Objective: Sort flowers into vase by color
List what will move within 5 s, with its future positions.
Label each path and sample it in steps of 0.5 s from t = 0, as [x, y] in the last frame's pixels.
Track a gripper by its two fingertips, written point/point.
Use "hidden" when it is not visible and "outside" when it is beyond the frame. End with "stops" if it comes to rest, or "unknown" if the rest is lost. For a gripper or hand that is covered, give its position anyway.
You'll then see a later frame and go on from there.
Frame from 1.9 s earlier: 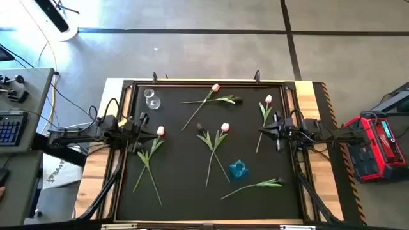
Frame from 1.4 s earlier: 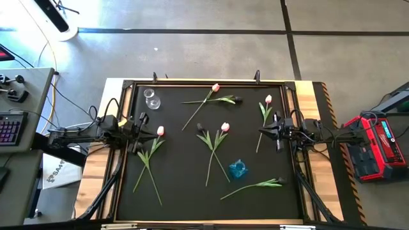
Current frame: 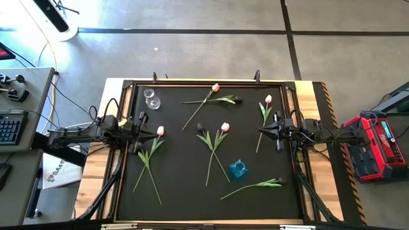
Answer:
left gripper: [158, 135]/[158, 137] [158, 135]/[158, 136] [158, 123]/[158, 125] [162, 114]/[162, 116] [162, 114]/[164, 117] [164, 121]/[165, 123] [166, 125]/[166, 128] [166, 126]/[166, 129] stops
right gripper: [259, 130]/[259, 129] [261, 125]/[261, 124] [262, 112]/[263, 111] [259, 107]/[262, 103] [260, 109]/[267, 105] [261, 109]/[269, 106] [262, 109]/[270, 107] [264, 109]/[269, 107] [265, 108]/[268, 107] [265, 107]/[267, 107] [254, 104]/[256, 103]

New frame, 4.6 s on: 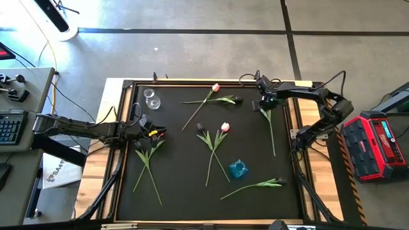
pink tulip: [268, 119] [255, 113] [241, 106] [229, 105] [221, 112] [214, 121] [211, 126] [210, 124] [206, 117] [174, 88] [147, 69]
left gripper: [166, 127]/[167, 130] [168, 126]/[169, 130] [170, 125]/[171, 129] [177, 122]/[179, 129] [191, 120]/[193, 129] [204, 124]/[205, 134] [211, 128]/[211, 135] [211, 128]/[211, 130] [207, 120]/[207, 121] [177, 93]/[177, 94] [151, 73]/[151, 75]
right gripper: [265, 107]/[267, 107] [251, 103]/[253, 102] [238, 99]/[239, 98] [226, 100]/[227, 99] [219, 110]/[219, 108] [212, 118]/[212, 117] [210, 123]/[210, 122] [211, 121]/[212, 119] [214, 117]/[216, 111] [216, 119]/[219, 112] [215, 123]/[218, 117]

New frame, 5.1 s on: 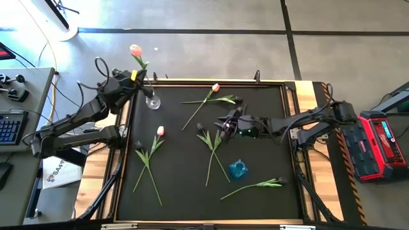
pink tulip: [142, 66] [143, 67] [144, 68] [148, 72] stops
left gripper: [146, 70]/[146, 72] [146, 72]/[146, 73] [146, 74]/[147, 75] [144, 77]/[149, 81] [146, 83]/[153, 90] [153, 93]/[159, 102] [165, 109]/[167, 116] [175, 119]/[177, 127] [185, 130]/[186, 138] [195, 140]/[195, 147] [200, 143]/[200, 151]
right gripper: [214, 124]/[217, 118] [214, 123]/[217, 117] [215, 123]/[218, 117] [219, 123]/[222, 117] [224, 119]/[226, 112] [231, 107]/[233, 101] [230, 102]/[233, 96] [241, 132]/[244, 126] [253, 163]/[255, 156] [264, 187]/[266, 180] [269, 187]/[271, 181]

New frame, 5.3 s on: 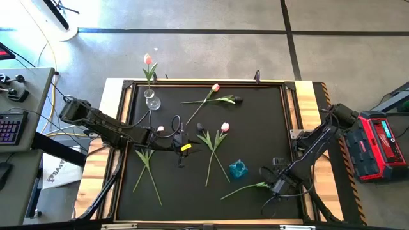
black tulip: [261, 185] [259, 183] [255, 184] [246, 176] [231, 151] [217, 142] [208, 136] [207, 134] [201, 125] [187, 105] [170, 83]
left gripper: [201, 143]/[201, 151] [201, 144]/[201, 151] [201, 147]/[201, 155] [203, 151]/[202, 160] [205, 145]/[204, 154] [206, 138]/[204, 148] [206, 135]/[204, 143] [205, 138]/[204, 141] [200, 130]/[200, 132] [188, 111]/[188, 112] [172, 90]/[172, 91]
right gripper: [269, 187]/[270, 182] [268, 185]/[269, 183] [268, 183]/[268, 181] [259, 172]/[259, 170] [241, 144]/[241, 143] [223, 135]/[223, 133] [211, 129]/[211, 128] [208, 130]/[210, 126] [209, 135]/[213, 127] [216, 144]/[219, 135] [221, 151]/[223, 141]

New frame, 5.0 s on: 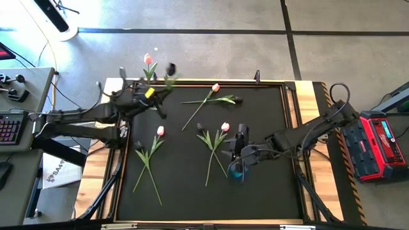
black tulip: [170, 83] [146, 69] [143, 66] [145, 69] [149, 75] stops
left gripper: [172, 90]/[172, 91] [149, 76]/[149, 77] [147, 73]/[147, 75] [148, 76]/[148, 77] [147, 79]/[151, 83] [145, 83]/[153, 88] [150, 91]/[158, 98] [166, 111]/[169, 118] [177, 119]/[181, 126] [178, 119]/[182, 125] [180, 118]/[184, 124]
right gripper: [221, 151]/[223, 141] [219, 155]/[221, 145] [219, 155]/[221, 146] [220, 154]/[222, 145] [224, 150]/[227, 142] [225, 143]/[229, 135] [223, 134]/[226, 125] [233, 118]/[235, 111] [233, 105]/[235, 98] stops

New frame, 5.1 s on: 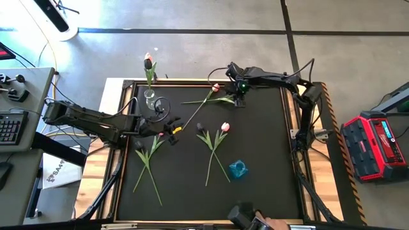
black tulip: [219, 100] [219, 101] [223, 101] [227, 98] [221, 106] [217, 117] [213, 120] [204, 125] [203, 125] [203, 124] [203, 119]
pink tulip: [204, 102] [204, 102] [205, 104] [203, 101] [192, 108] [188, 116] [187, 115] [184, 109] stops
left gripper: [180, 118]/[184, 124] [180, 116]/[184, 123] [180, 116]/[184, 123] [180, 114]/[184, 121] [180, 114]/[183, 121] [184, 116]/[187, 123] [190, 119]/[192, 126] [196, 121]/[197, 127] [196, 123]/[196, 125] stops
right gripper: [233, 102]/[235, 97] [234, 102]/[235, 100] [237, 102]/[237, 100] [235, 100]/[236, 98] [229, 108]/[230, 106] [225, 119]/[226, 117] [221, 122]/[222, 120] [212, 127]/[213, 125] [211, 127]/[212, 125] [210, 126]/[213, 122] [209, 116]/[213, 109]

